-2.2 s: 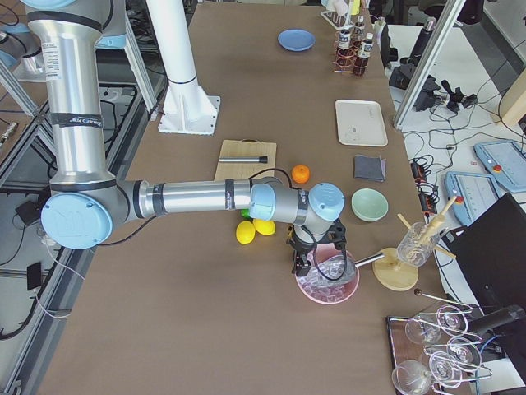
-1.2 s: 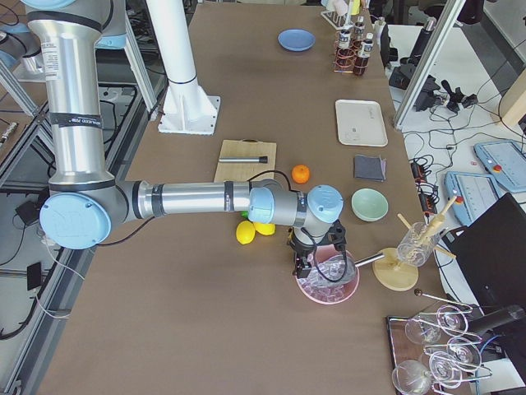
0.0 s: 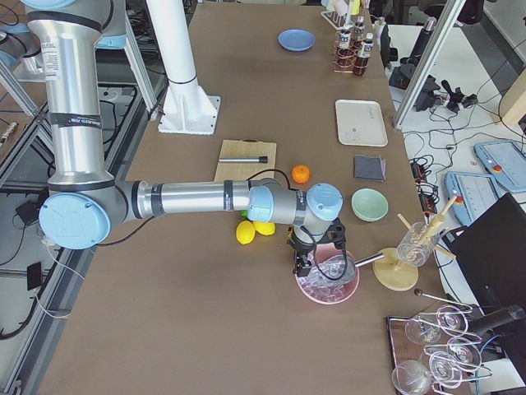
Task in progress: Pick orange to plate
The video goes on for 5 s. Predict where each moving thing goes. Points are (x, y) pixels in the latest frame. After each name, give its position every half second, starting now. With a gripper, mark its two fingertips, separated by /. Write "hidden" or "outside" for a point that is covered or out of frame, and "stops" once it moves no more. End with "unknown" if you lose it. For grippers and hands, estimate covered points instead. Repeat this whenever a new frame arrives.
blue plate: (296, 39) (296, 39) (296, 39) (296, 39) (296, 39) (296, 39) (296, 39) (296, 40) (295, 45) (292, 63) (288, 81)
left gripper: outside outside outside outside (297, 18)/(297, 14) (297, 23)/(297, 20) (298, 29)/(298, 26) (298, 34)/(298, 32) (298, 38)/(298, 36) (292, 54)/(292, 51) (286, 70)/(286, 67)
right gripper: (301, 276)/(299, 267) (300, 278)/(299, 268) (300, 278)/(299, 268) (300, 277)/(299, 267) (301, 276)/(299, 266) (301, 275)/(299, 265) (300, 274)/(299, 264) (301, 271)/(299, 261) (306, 260)/(304, 250) (308, 230)/(305, 221) (310, 201)/(307, 193)

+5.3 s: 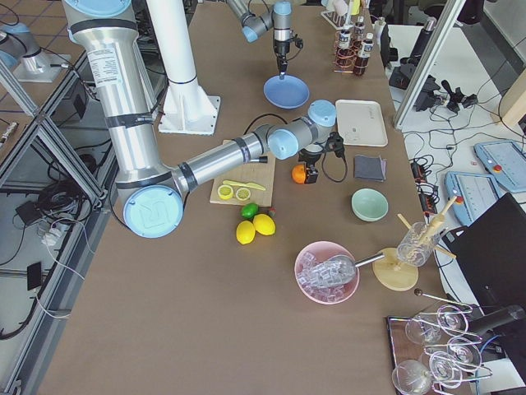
blue plate: (286, 91) (281, 106) (279, 111) (279, 116) stops
orange: (301, 174) (301, 174) (301, 174) (301, 173) (300, 156) (299, 138) (292, 129) (284, 121) (276, 114) stops
left gripper: (282, 79)/(282, 77) (277, 95)/(277, 92) (275, 99)/(275, 95) (275, 103)/(275, 96) (279, 96)/(279, 90) (284, 90)/(284, 84) (287, 83)/(287, 78) (290, 76)/(290, 71) (293, 69)/(293, 64) (296, 52)/(296, 48) (299, 37)/(299, 33)
right gripper: (311, 183)/(308, 175) (307, 177)/(305, 169) (307, 179)/(305, 170) (307, 181)/(305, 170) (305, 162)/(304, 152) (304, 142)/(303, 134) (296, 133)/(295, 125) (287, 125)/(286, 118) (278, 118)/(278, 111) (291, 129)/(291, 122) (309, 157)/(308, 149)

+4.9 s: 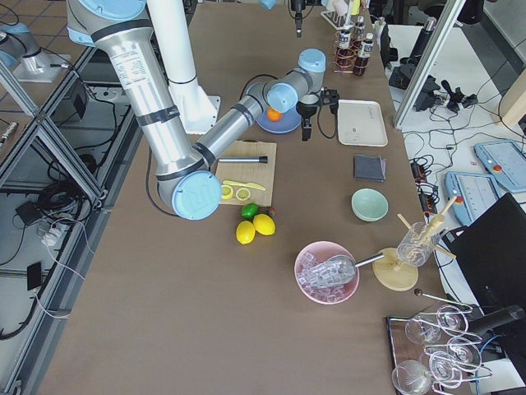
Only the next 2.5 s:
right gripper: (306, 141)/(305, 133) (319, 218)/(318, 209) (317, 260)/(315, 250) (312, 299)/(311, 288) (310, 303)/(308, 292) (308, 307)/(307, 295)

